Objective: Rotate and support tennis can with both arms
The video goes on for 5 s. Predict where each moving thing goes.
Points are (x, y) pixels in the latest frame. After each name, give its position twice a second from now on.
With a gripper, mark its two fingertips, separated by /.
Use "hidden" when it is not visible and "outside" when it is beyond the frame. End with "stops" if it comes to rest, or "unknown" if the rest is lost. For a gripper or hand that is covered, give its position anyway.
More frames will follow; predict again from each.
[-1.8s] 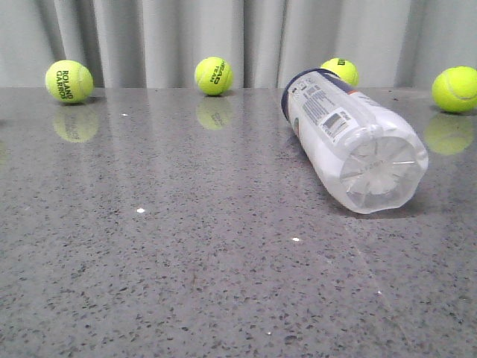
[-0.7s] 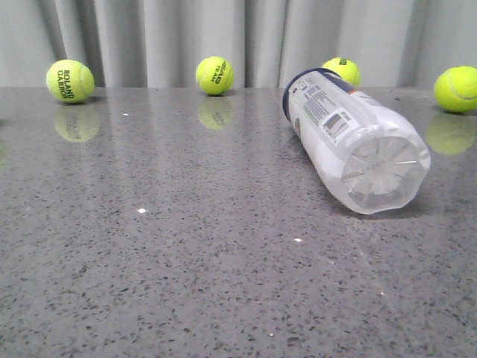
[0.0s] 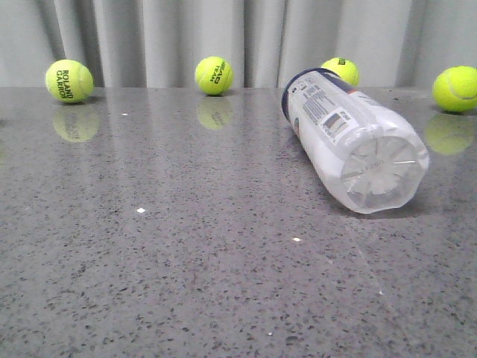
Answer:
white tennis ball can: (354, 139) (354, 139) (354, 139) (354, 139) (355, 139) (362, 138) (363, 137) (356, 78) (305, 77) (262, 87) (259, 116)
robot's right gripper: outside outside outside outside (337, 36)/(403, 47) (297, 113)/(356, 123) (297, 124)/(349, 132) (288, 72)/(334, 78) (264, 50)/(283, 38) (232, 108)/(225, 86) (230, 134)/(224, 112)

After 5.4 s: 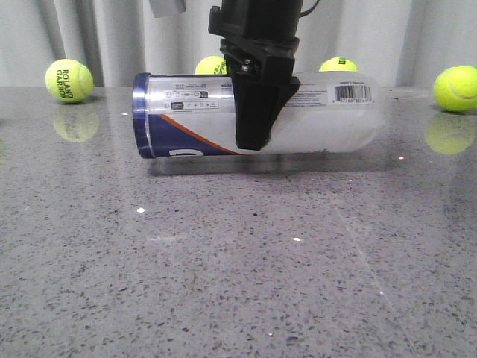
white tennis ball can: (257, 114) (253, 120) (250, 125) stops
robot's right gripper: (227, 132)/(224, 110) (223, 131)/(221, 109) (223, 134)/(221, 107) (225, 129)/(222, 102) (223, 82)/(229, 59) (264, 20)/(310, 3) outside outside outside outside outside

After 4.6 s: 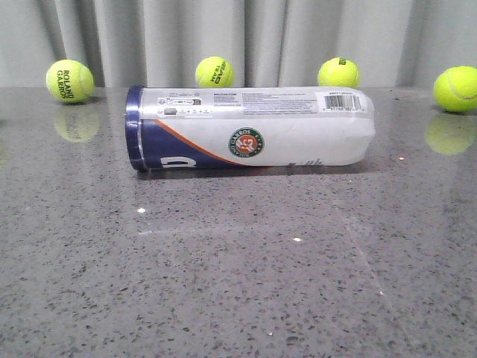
white tennis ball can: (248, 128) (248, 128) (248, 128) (248, 128) (248, 128) (248, 128) (248, 128) (248, 128) (248, 128) (248, 128) (248, 114)
robot's left gripper: outside outside outside outside outside outside outside/(18, 26) (76, 119)/(106, 88) (129, 128)/(149, 88) (153, 125)/(166, 93) (164, 96)/(165, 92)

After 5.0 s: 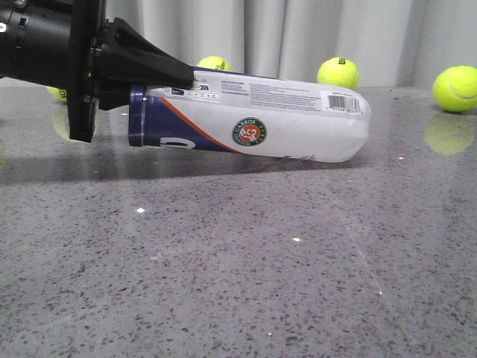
white tennis ball can: (248, 114) (236, 66) (184, 31) (159, 21) (158, 43) (160, 55) (175, 53) (192, 56) (200, 57) stops
robot's left gripper: (164, 96)/(165, 92) (161, 29)/(162, 25) outside outside outside outside outside outside outside outside outside

